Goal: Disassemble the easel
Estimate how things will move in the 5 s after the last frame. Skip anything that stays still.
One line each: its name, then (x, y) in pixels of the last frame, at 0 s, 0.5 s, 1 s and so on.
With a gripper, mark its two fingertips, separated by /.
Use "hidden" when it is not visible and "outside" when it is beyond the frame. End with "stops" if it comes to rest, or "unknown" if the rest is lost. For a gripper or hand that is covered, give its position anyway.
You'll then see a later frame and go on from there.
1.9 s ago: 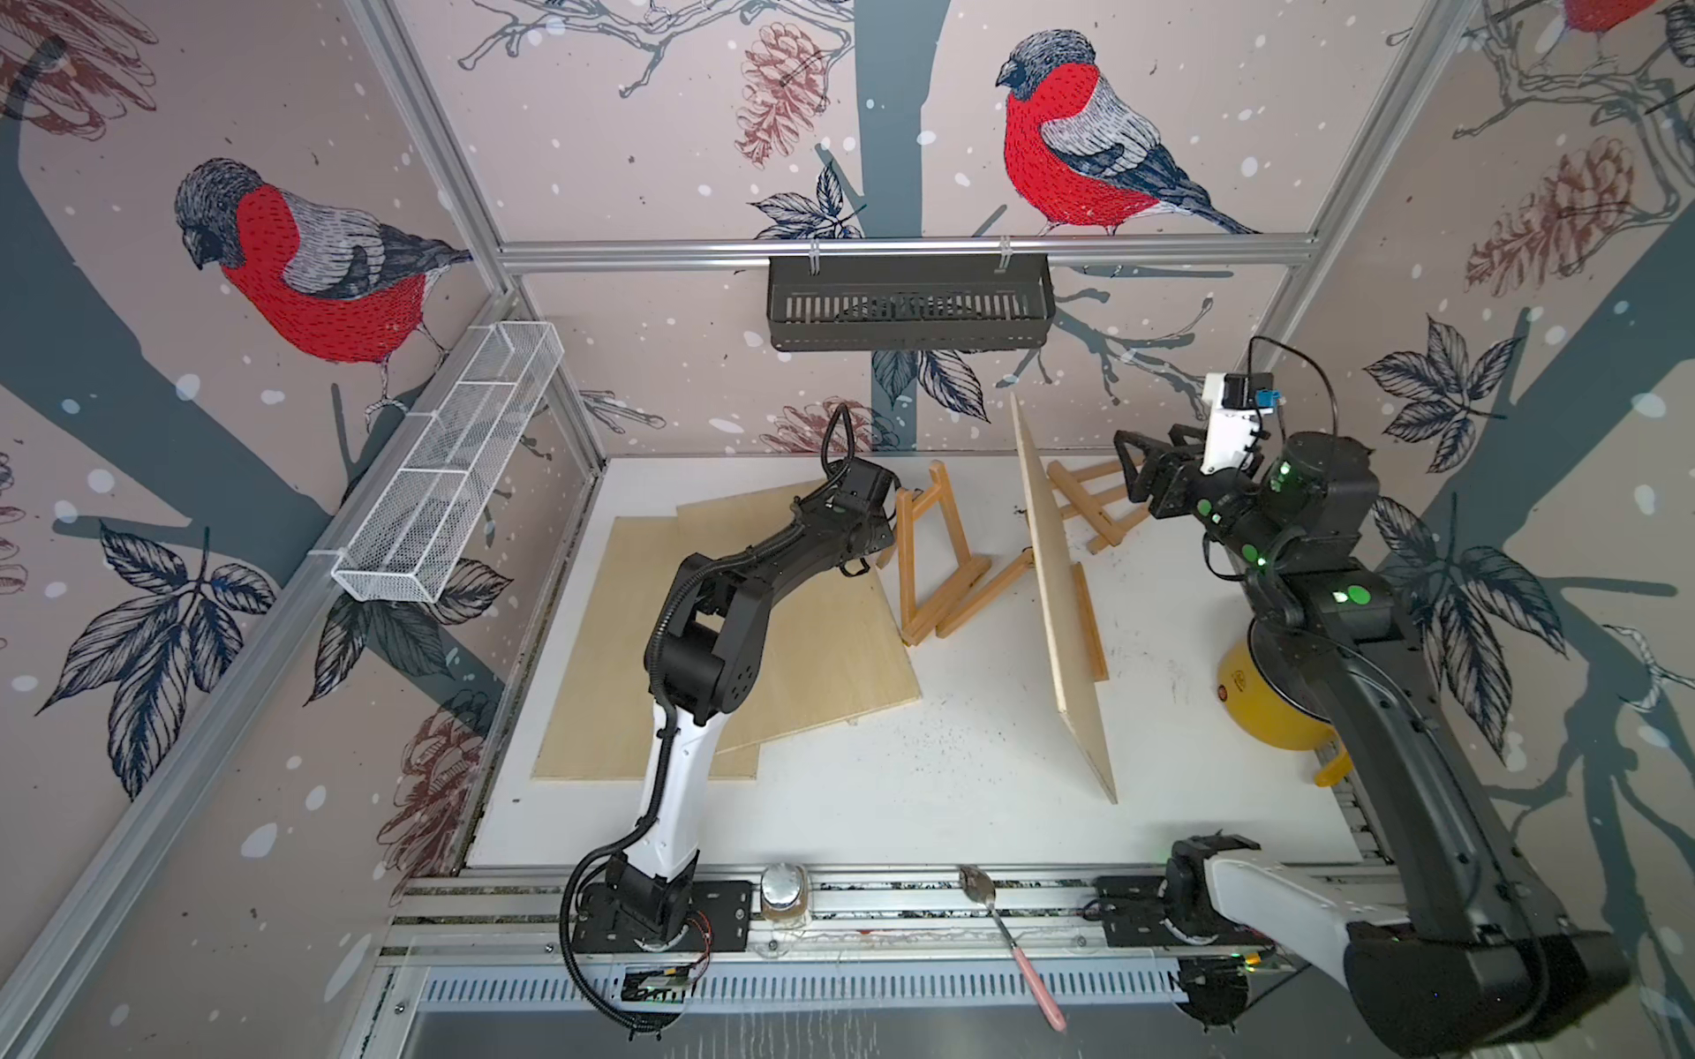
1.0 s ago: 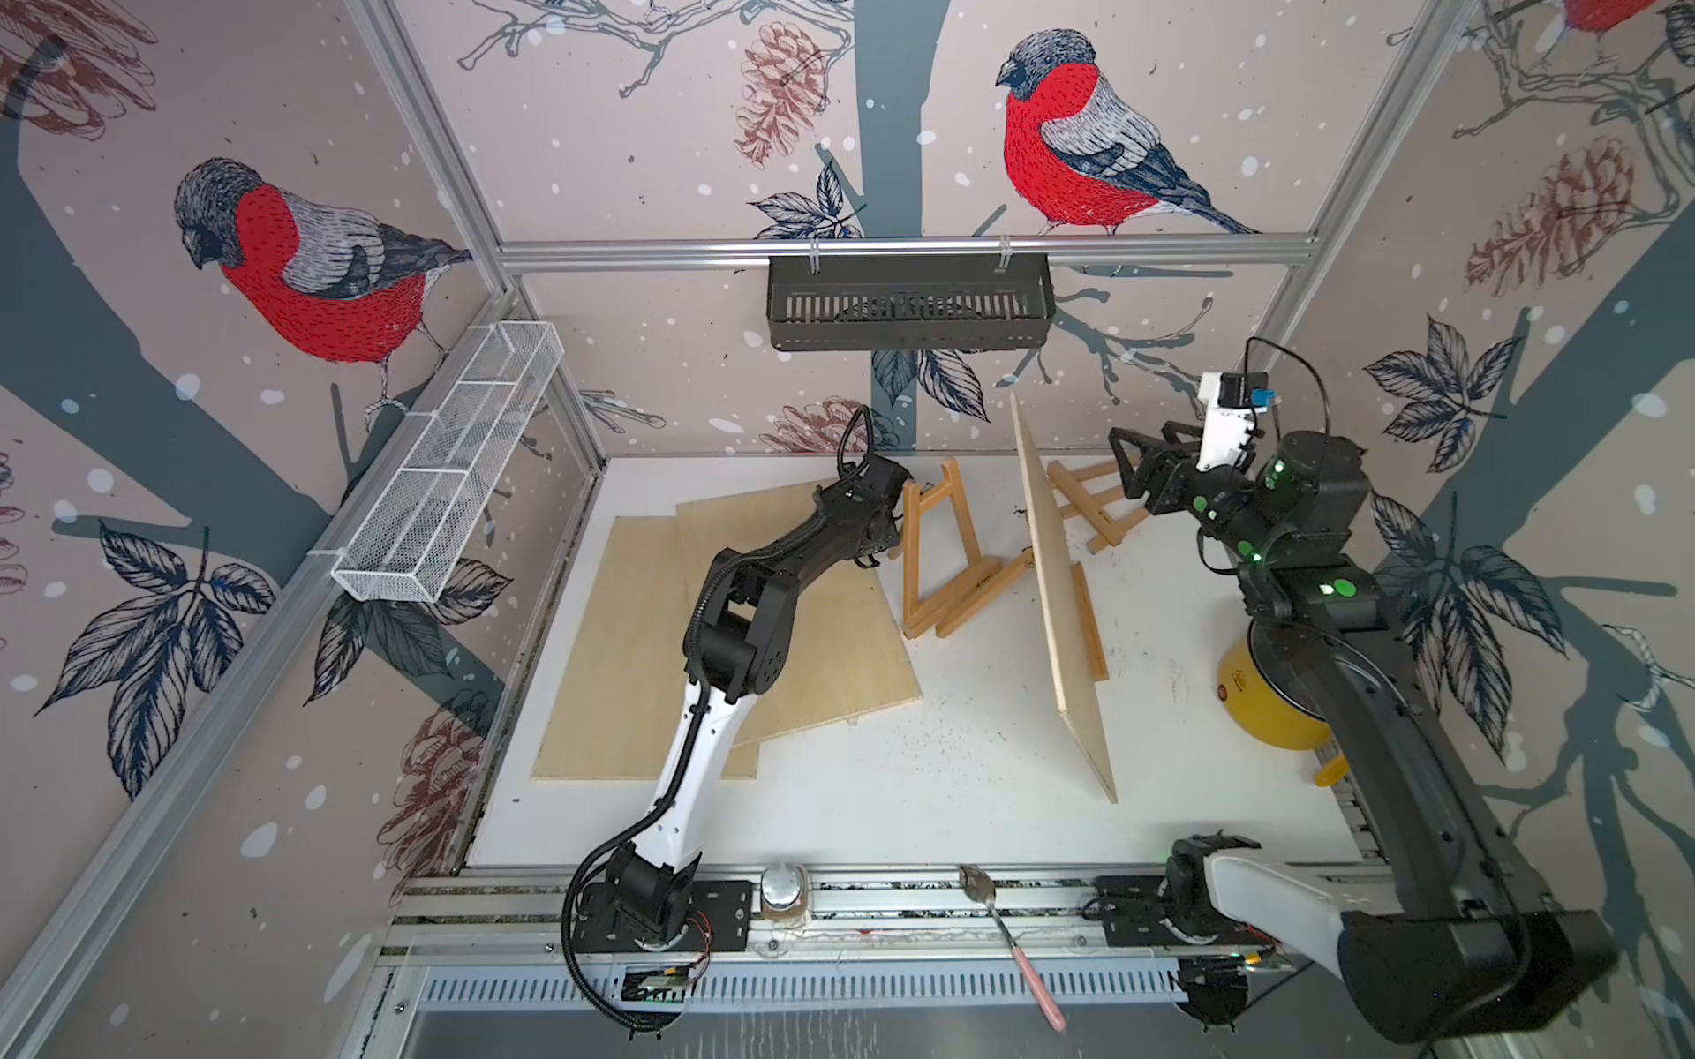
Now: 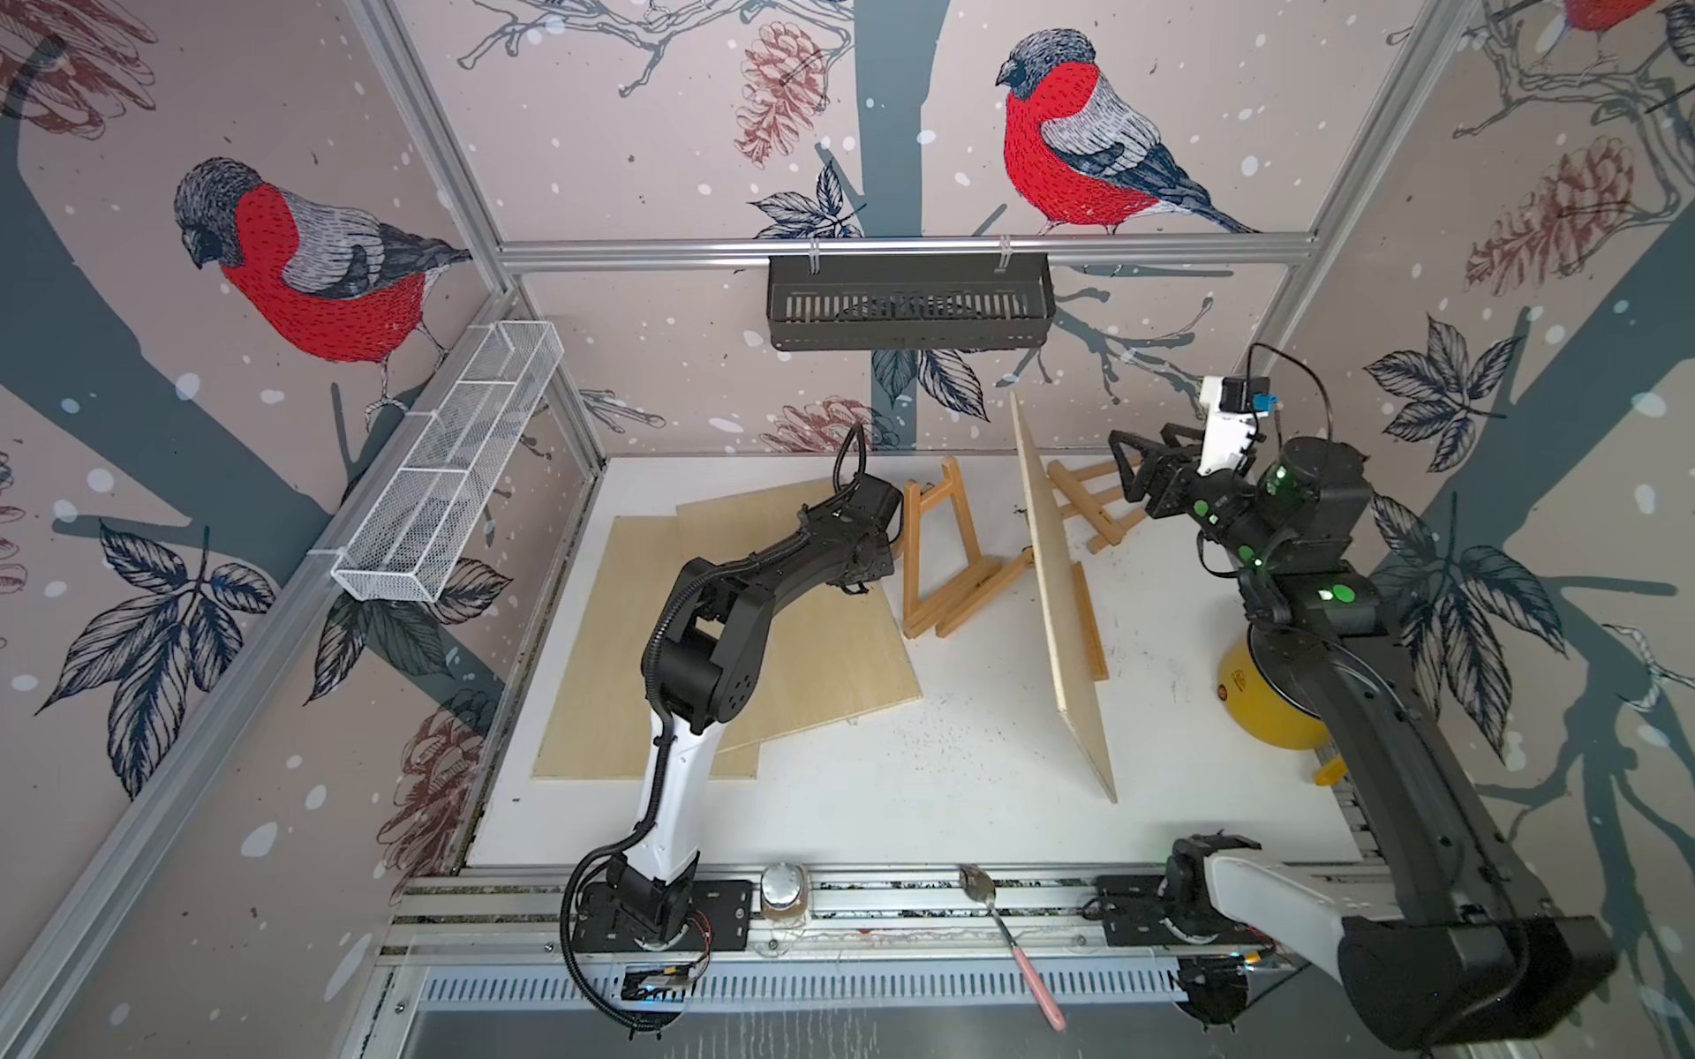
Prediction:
light plywood board: (787, 604) (787, 604) (787, 604) (779, 604) (756, 604) (727, 604) (710, 604) stops
robot's left gripper: (857, 567)/(867, 565) (878, 569)/(887, 567) (893, 559)/(902, 556) (878, 571)/(888, 569) (850, 588)/(860, 586) (821, 601)/(831, 599) (803, 590)/(814, 588) (791, 574)/(801, 571) (799, 491)/(810, 489) (777, 469)/(786, 465) (766, 476)/(776, 472)

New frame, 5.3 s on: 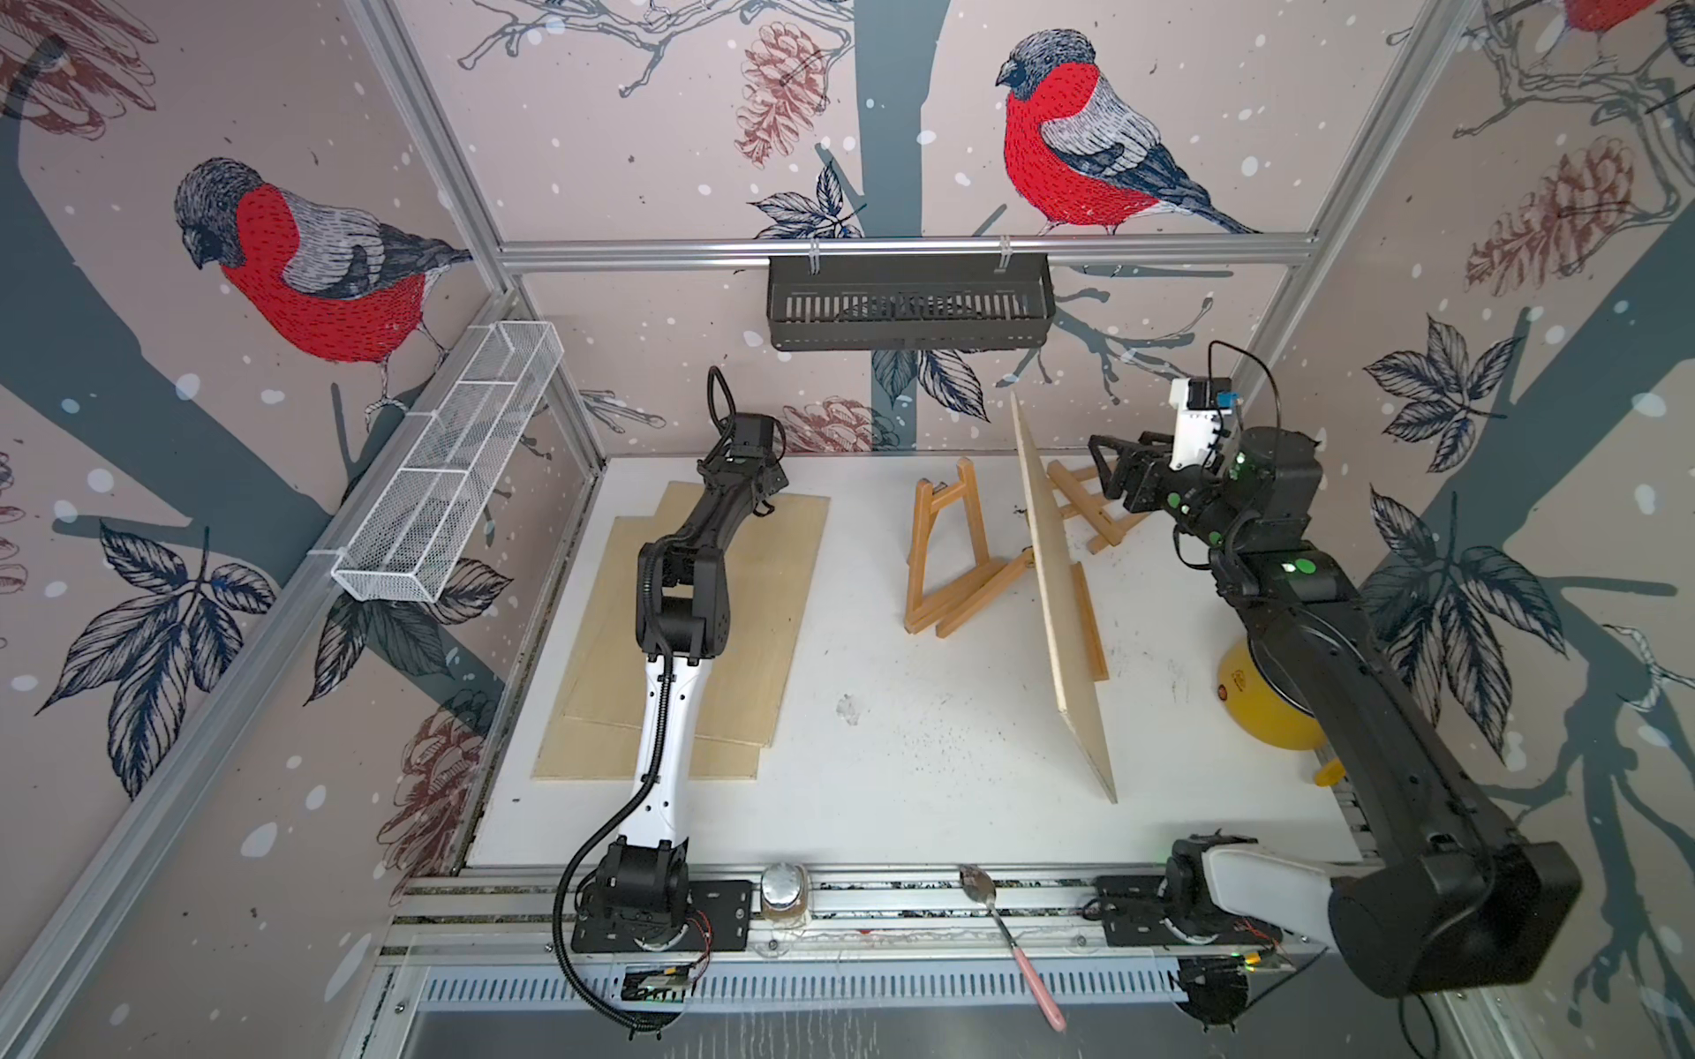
robot's left gripper: (753, 482)/(762, 478) (742, 484)/(751, 481) (728, 499)/(737, 495) (718, 504)/(729, 501) (746, 479)/(758, 475) (859, 544)/(872, 545) (917, 544)/(931, 547) (910, 541)/(929, 545) (884, 539)/(939, 551) (883, 535)/(932, 544) (901, 539)/(924, 543)
robot's right gripper: (1092, 440)/(1140, 437) (1085, 441)/(1133, 438) (1084, 443)/(1132, 439) (1086, 445)/(1135, 441) (1084, 452)/(1133, 447) (1077, 464)/(1126, 458) (1066, 470)/(1116, 463) stops

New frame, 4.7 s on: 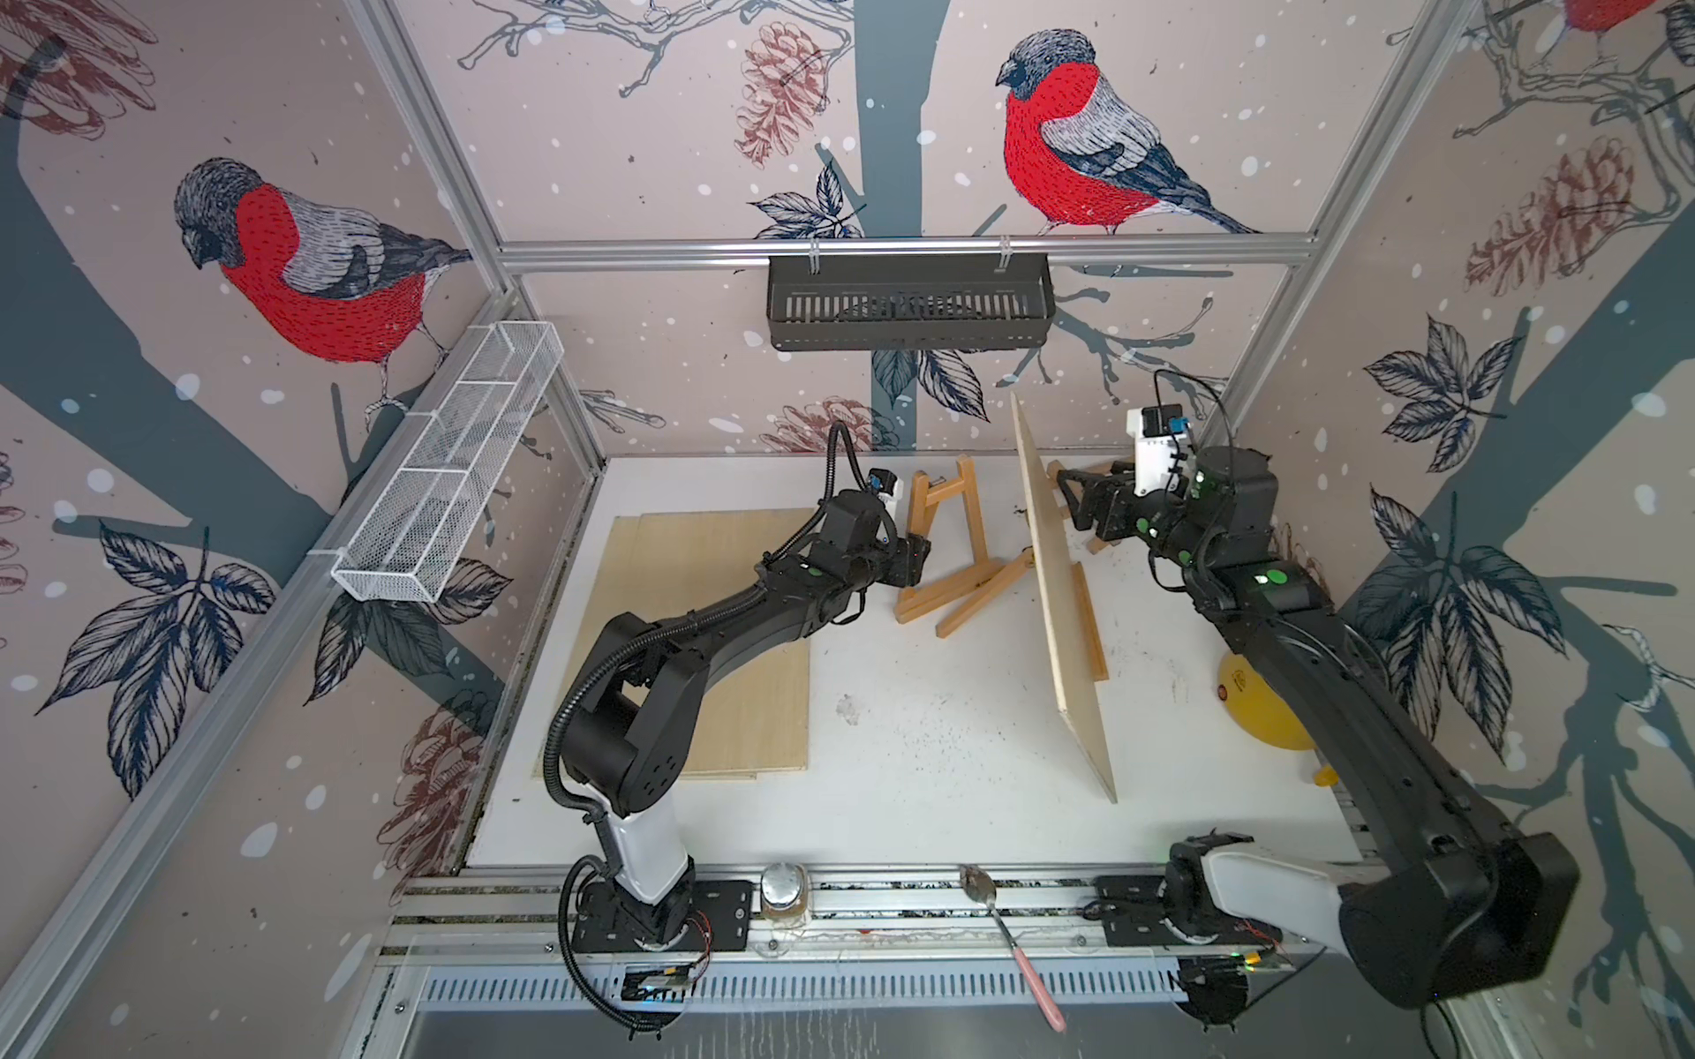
small wooden easel: (945, 543) (930, 524) (904, 508) (879, 492) (901, 493) (923, 494) (940, 497) (938, 507) (938, 516) stops
robot's left gripper: (891, 537)/(929, 544) (909, 528)/(916, 530) (886, 521)/(894, 524) (850, 495)/(859, 500) (872, 508)/(879, 512) (889, 473)/(894, 476) (910, 495)/(914, 496) (906, 495)/(910, 495) (905, 510)/(910, 510) (893, 520)/(903, 519) (896, 503)/(915, 502)

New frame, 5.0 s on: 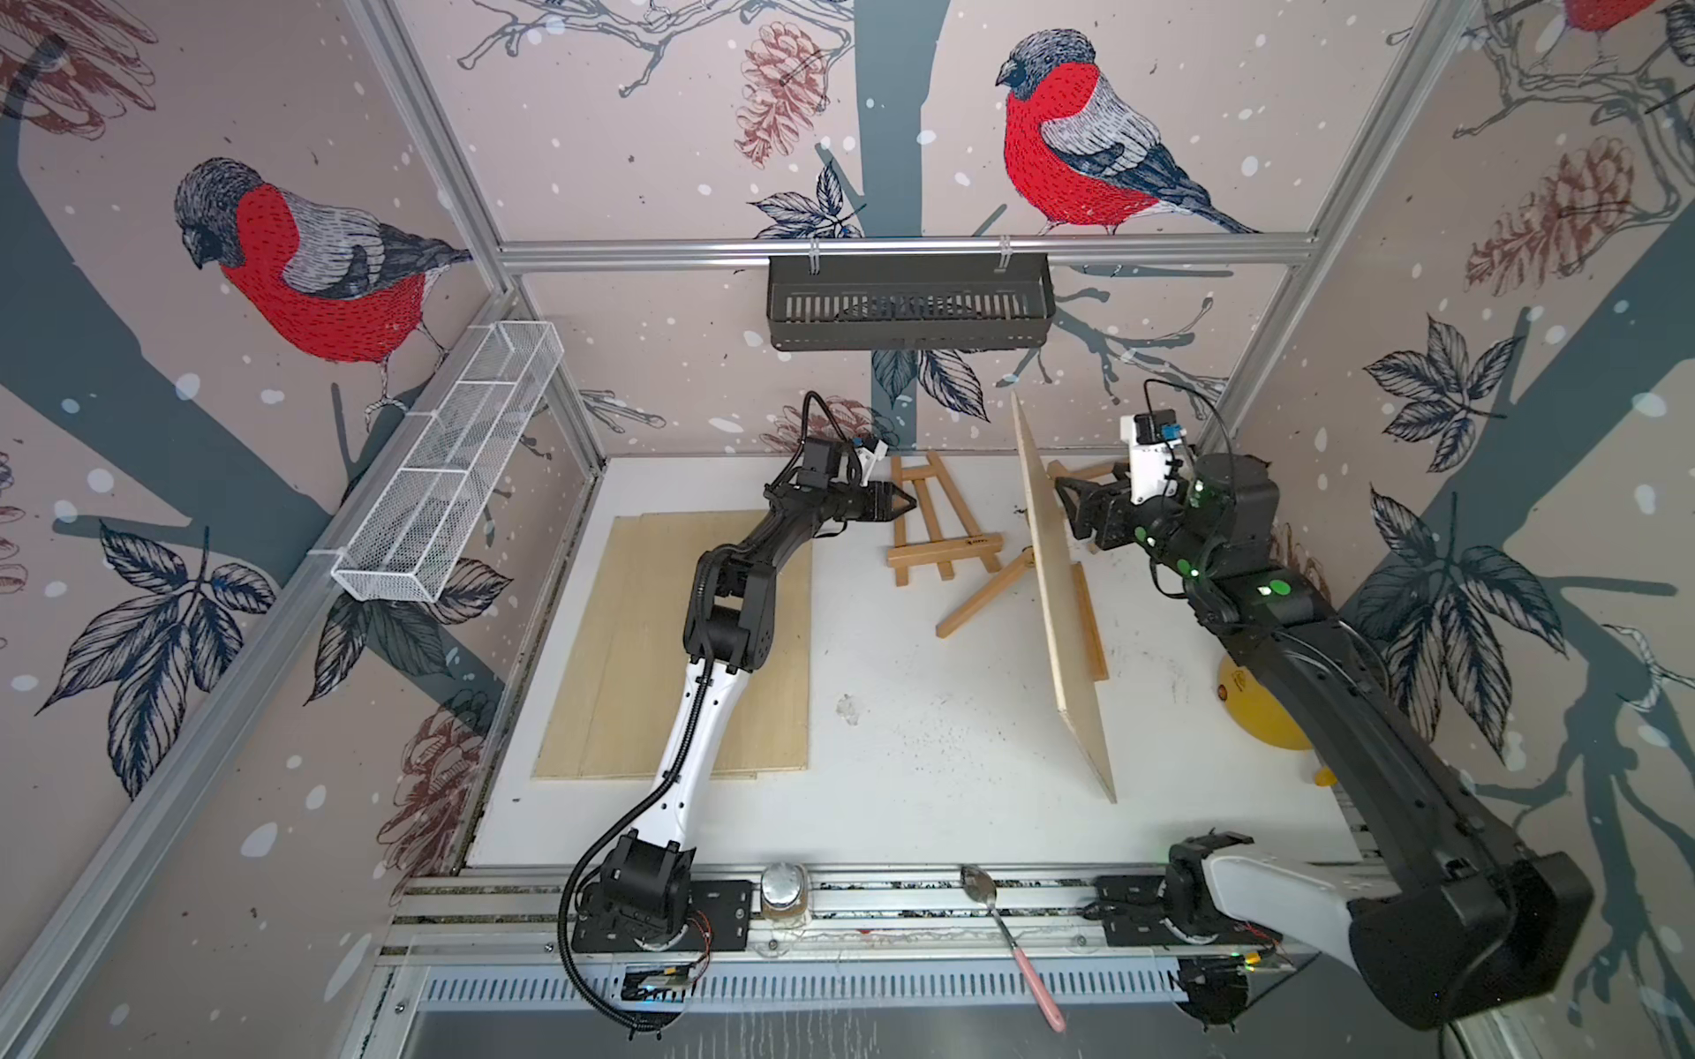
light plywood board: (1062, 598) (1062, 598) (1062, 598) (1062, 598) (1059, 598) (1019, 607) (975, 625) (938, 643) stops
small wooden easel: (1046, 593) (1046, 593) (1046, 593) (1046, 593) (1041, 593) (1002, 607) (964, 625) (938, 643) stops
robot's left gripper: (896, 503)/(915, 502) (877, 476)/(901, 476) (819, 485)/(849, 486) (777, 513)/(813, 515) (774, 511)/(809, 513) (769, 510)/(804, 512) (773, 513)/(805, 513) (795, 504)/(822, 506) (858, 533)/(861, 533) (895, 569)/(918, 571) (873, 574)/(906, 575)
robot's right gripper: (1060, 481)/(1115, 468) (1139, 494)/(1191, 503) (1099, 577)/(1138, 590) (1080, 609)/(1110, 619) (1076, 613)/(1091, 618) (1037, 617)/(1046, 619) (1006, 636)/(1015, 638) (984, 652)/(995, 658) (1032, 586)/(1063, 597) (1056, 575)/(1093, 584) (1045, 581)/(1080, 587)

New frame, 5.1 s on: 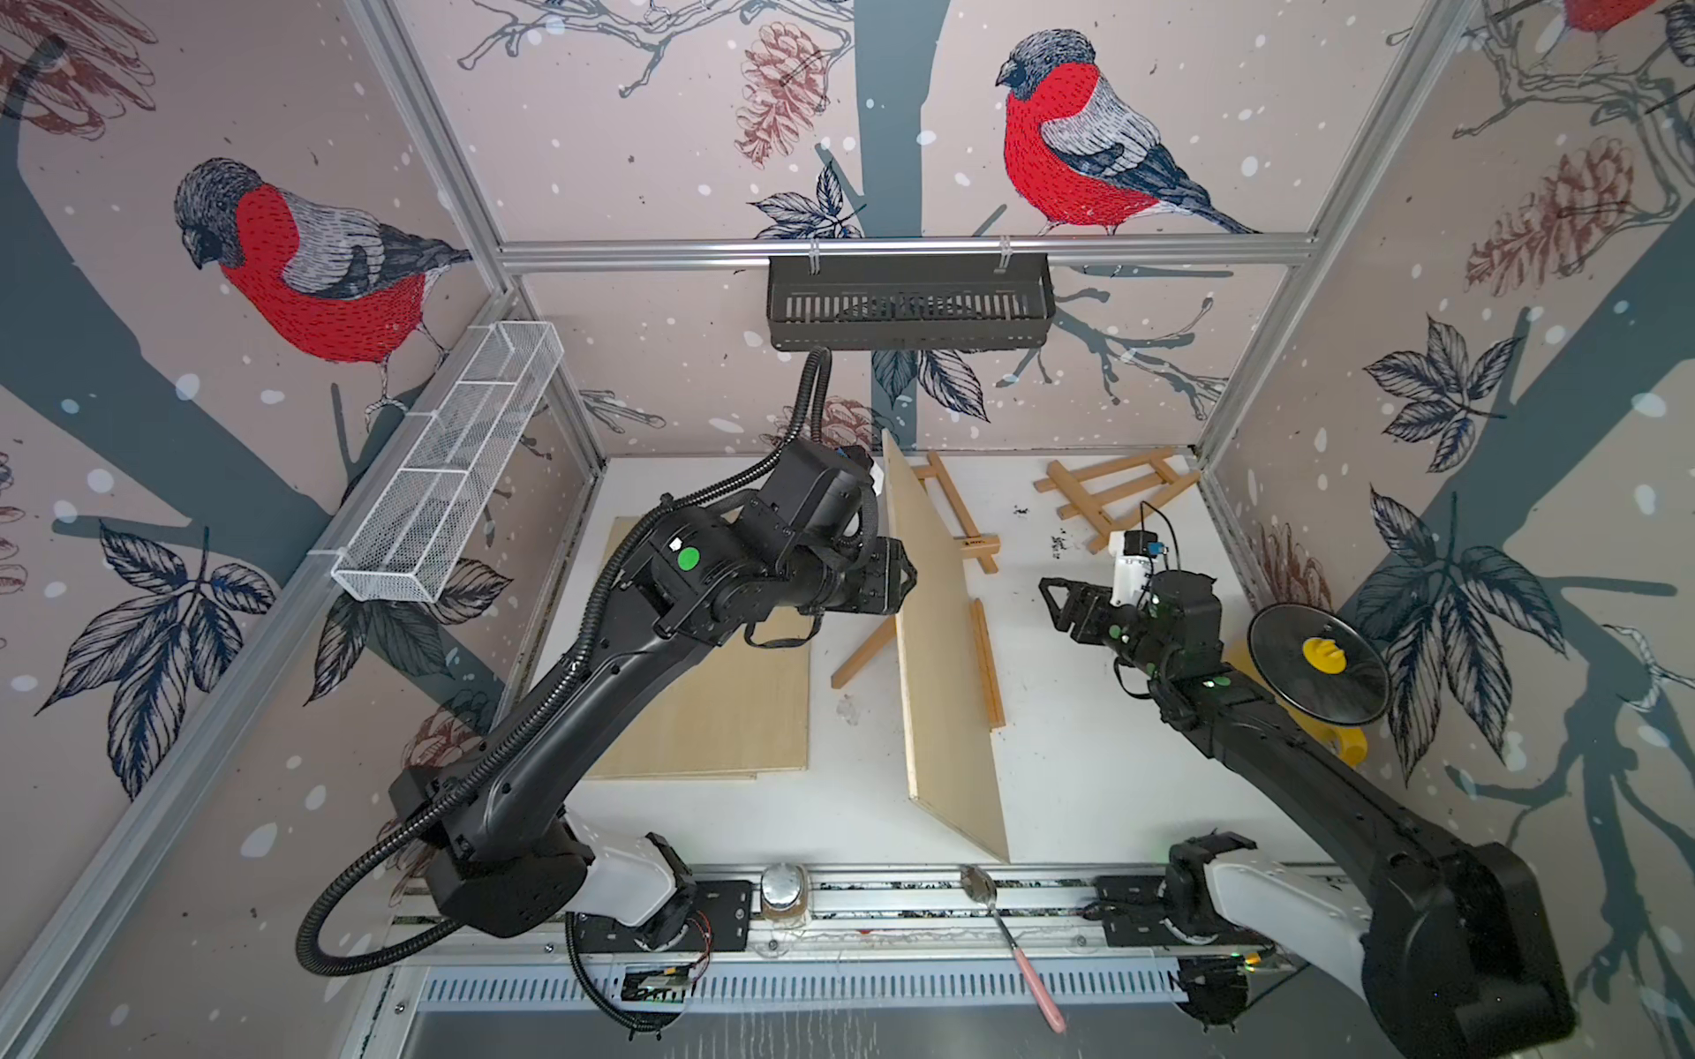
light plywood board: (940, 641) (940, 641) (937, 639) (933, 636) (900, 617) (821, 599) (767, 598) (730, 598) (726, 605) (726, 615) (737, 620)
small wooden easel: (938, 643) (938, 643) (939, 639) (940, 634) (922, 625) (903, 615) (903, 614) (903, 614) (903, 614) (903, 614) (919, 616)
robot's left gripper: (877, 574)/(915, 575) (869, 582)/(910, 584) (892, 590)/(916, 592) (915, 580)/(922, 580) (894, 567)/(901, 567) (808, 543)/(815, 544) (725, 554)/(732, 554) (680, 554)/(688, 554) (713, 564)/(720, 563) (690, 552)/(696, 551) (703, 561)/(707, 560)
robot's right gripper: (1043, 582)/(1078, 588) (1037, 587)/(1071, 592) (1036, 590)/(1070, 595) (1034, 595)/(1068, 601) (1031, 597)/(1065, 603) (1030, 591)/(1063, 597) (1013, 591)/(1046, 595) (1007, 590)/(1041, 594) (1001, 598)/(1034, 602) stops

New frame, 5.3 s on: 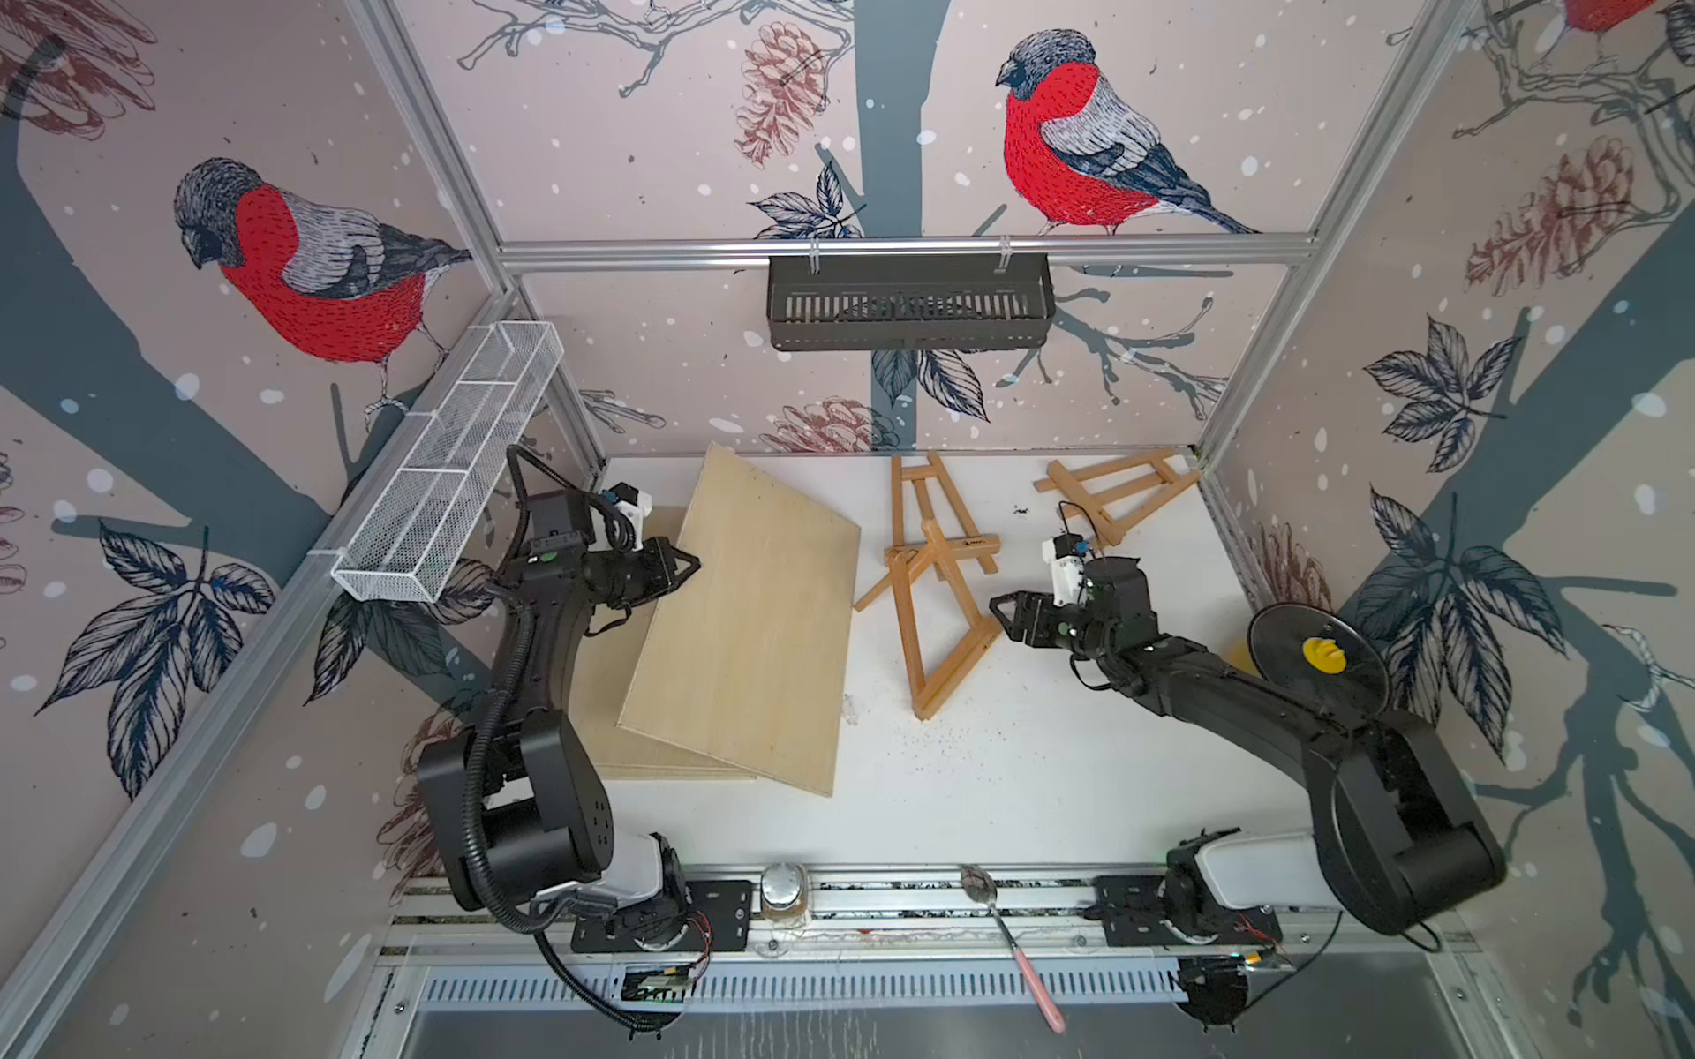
robot's left gripper: (687, 569)/(693, 566) (679, 578)/(686, 573) (626, 632)/(647, 622) (589, 637)/(611, 629) (670, 571)/(690, 565) (739, 558)/(762, 551) (750, 551)/(772, 544) (761, 557)/(781, 550) (789, 555)/(807, 549) (811, 556)/(829, 551) (819, 552)/(836, 547)
robot's right gripper: (991, 604)/(1025, 607) (991, 604)/(1025, 607) (989, 603)/(1023, 605) (986, 603)/(1019, 603) (983, 606)/(1019, 593) (968, 593)/(1009, 571) (947, 591)/(985, 566) (950, 585)/(968, 572) (966, 579)/(1004, 554) (978, 592)/(1014, 567) (964, 588)/(997, 564)

